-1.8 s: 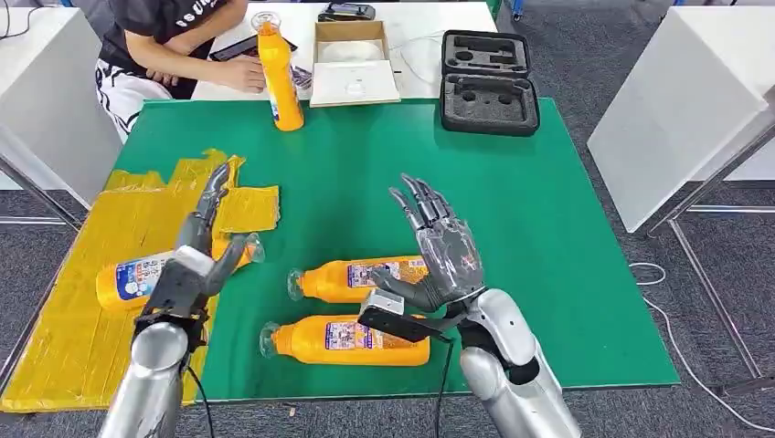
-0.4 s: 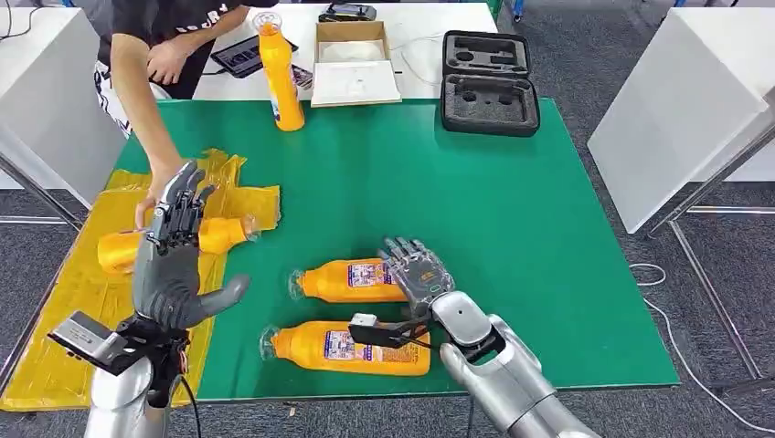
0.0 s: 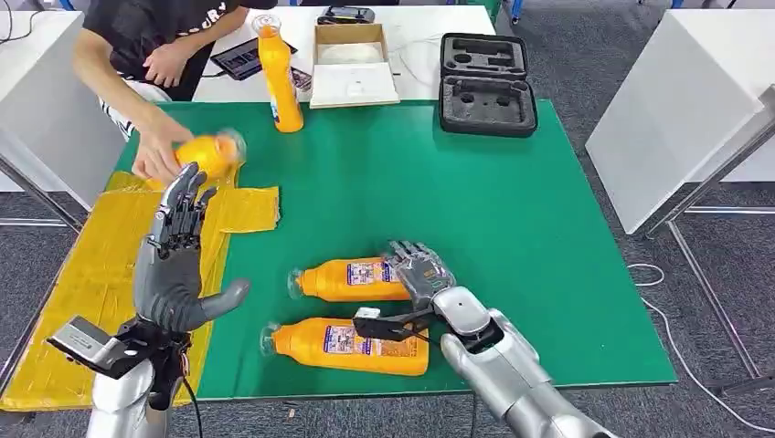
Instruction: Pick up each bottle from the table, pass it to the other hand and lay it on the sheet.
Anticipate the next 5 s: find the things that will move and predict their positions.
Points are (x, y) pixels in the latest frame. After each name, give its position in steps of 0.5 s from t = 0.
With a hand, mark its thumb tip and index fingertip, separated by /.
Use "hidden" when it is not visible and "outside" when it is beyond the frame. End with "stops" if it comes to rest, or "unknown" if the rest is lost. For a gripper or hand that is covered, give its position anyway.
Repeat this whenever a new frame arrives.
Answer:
orange detergent bottle: (194, 159) (229, 101) (243, 79) stops
orange detergent bottle: (367, 279) (371, 273) (373, 270) (383, 220) (401, 186) (405, 187) (354, 203) (317, 216) (291, 227) (266, 239) (255, 240)
left robot hand: (246, 284)/(195, 165) (246, 283)/(196, 163) (247, 280)/(196, 161) (260, 277)/(217, 163) (274, 266)/(235, 161) (283, 255)/(243, 158) (294, 256)/(255, 164) (295, 258)/(259, 164) (290, 259)/(257, 161) (284, 261)/(255, 158) (277, 259)/(252, 178)
right robot hand: (390, 304)/(384, 253) (393, 300)/(396, 251) (394, 299)/(401, 250) (396, 268)/(416, 219) (401, 246)/(435, 198) (399, 247)/(436, 199) (364, 262)/(389, 205) (341, 272)/(357, 210) (326, 279)/(333, 214) (312, 287)/(310, 218) (305, 288)/(301, 220)
human hand on the left: (194, 140)/(172, 179) (231, 102)/(229, 121) (233, 78)/(237, 89) (225, 71)/(229, 81) (227, 69)/(233, 79) stops

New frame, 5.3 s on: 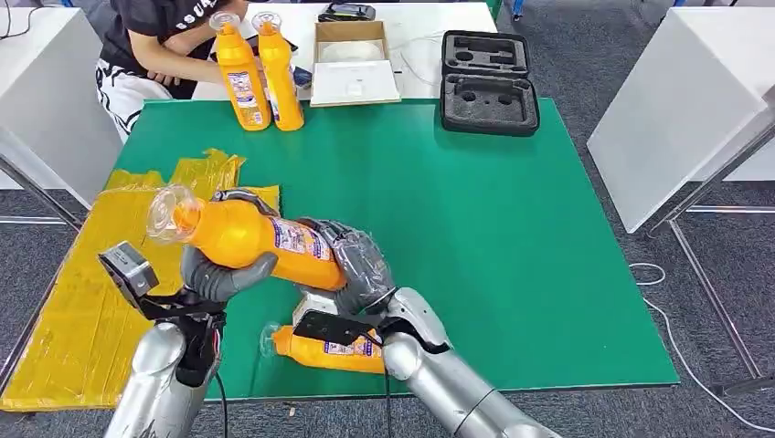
orange detergent bottle: (252, 240) (224, 223) (173, 208) (167, 210) (202, 252) (199, 262) (194, 260) (196, 260) (202, 262) stops
left robot hand: (272, 258)/(251, 194) (246, 232)/(219, 179) (216, 212)/(166, 170) (214, 214)/(155, 184) (231, 265)/(233, 217) (231, 275)/(233, 228) (225, 272)/(227, 226) (209, 263)/(211, 215) (180, 241)/(175, 190) (162, 235)/(159, 185) (197, 242)/(161, 189)
right robot hand: (303, 288)/(298, 220) (292, 304)/(298, 213) (317, 297)/(334, 192) (335, 281)/(361, 174) (343, 290)/(365, 186) (338, 288)/(359, 183) (334, 287)/(353, 182) (334, 306)/(342, 206) (335, 351)/(319, 264) (345, 381)/(329, 304) (351, 384)/(342, 317)
human hand on the left: (230, 68)/(237, 77) (230, 68)/(237, 77) (230, 68)/(237, 77) (233, 67)/(242, 77) (247, 64)/(262, 74) (247, 64)/(262, 74) (247, 64)/(262, 74) (247, 64)/(262, 74) (247, 64)/(262, 74) (220, 37)/(226, 50) (174, 194)/(202, 206)

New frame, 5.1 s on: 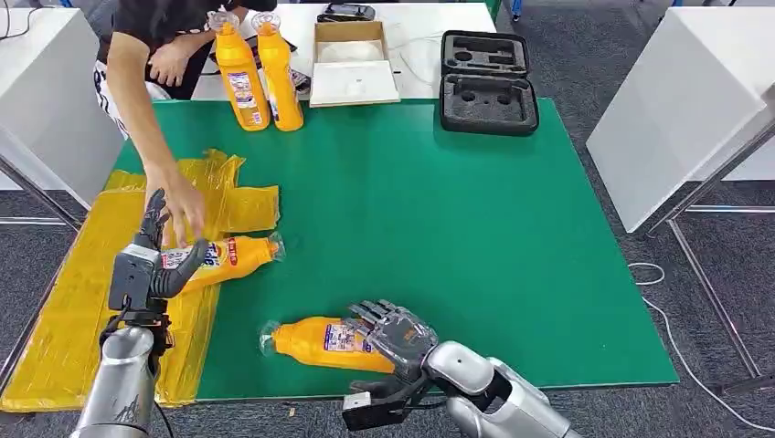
orange detergent bottle: (203, 264) (191, 211) (175, 129) (183, 88) (206, 88) stops
orange detergent bottle: (350, 345) (345, 342) (340, 339) (341, 334) (348, 327) (360, 281) (369, 235) (365, 225) (344, 230) (324, 234) (304, 239)
left robot hand: (203, 243)/(161, 190) (216, 249)/(163, 192) (219, 252)/(165, 195) (223, 255)/(169, 198) (224, 257)/(172, 200) (225, 263)/(175, 208) (232, 265)/(188, 212) (263, 259)/(234, 195) (287, 262)/(264, 186) (295, 260)/(275, 183) (302, 258)/(286, 181)
right robot hand: (352, 385)/(345, 319) (345, 377)/(343, 314) (340, 368)/(346, 310) (344, 361)/(350, 309) (356, 354)/(362, 303) (369, 316)/(384, 266) (376, 278)/(400, 228) (371, 268)/(394, 218) (353, 272)/(373, 222) (336, 278)/(355, 224) (319, 283)/(337, 226)
human hand on the left: (165, 225)/(197, 237) (191, 183)/(177, 212) (173, 113)/(169, 141) (174, 86)/(188, 105) (194, 89)/(209, 110) (199, 81)/(209, 97) (201, 73)/(208, 85) (201, 73)/(208, 85) (202, 72)/(209, 84) (205, 71)/(213, 82) (208, 69)/(217, 80)

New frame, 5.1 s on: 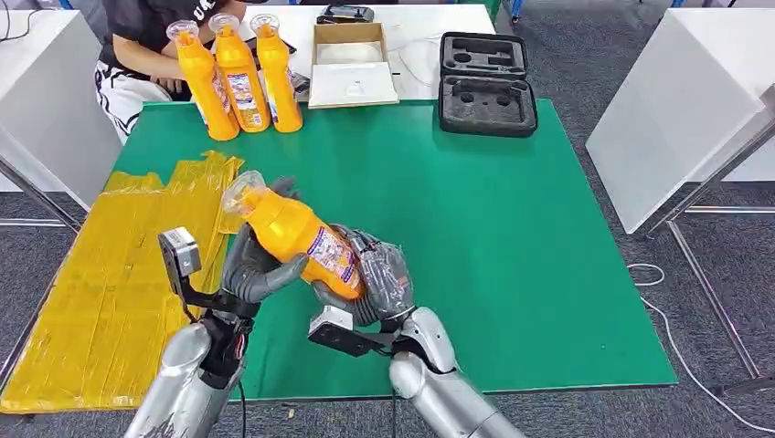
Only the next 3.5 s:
orange detergent bottle: (300, 240) (294, 242) (288, 245) (285, 247) (281, 248) (257, 248) (227, 234) (208, 224)
left robot hand: (304, 258)/(288, 180) (303, 256)/(287, 186) (301, 254)/(286, 191) (301, 253)/(287, 196) (300, 255)/(285, 198) (275, 246)/(253, 195) (263, 233)/(238, 185) (259, 225)/(232, 178)
right robot hand: (316, 284)/(333, 226) (310, 289)/(327, 230) (303, 293)/(321, 235) (298, 295)/(316, 237) (295, 299)/(310, 229) (313, 296)/(341, 212) (357, 283)/(405, 198) (386, 275)/(448, 190)

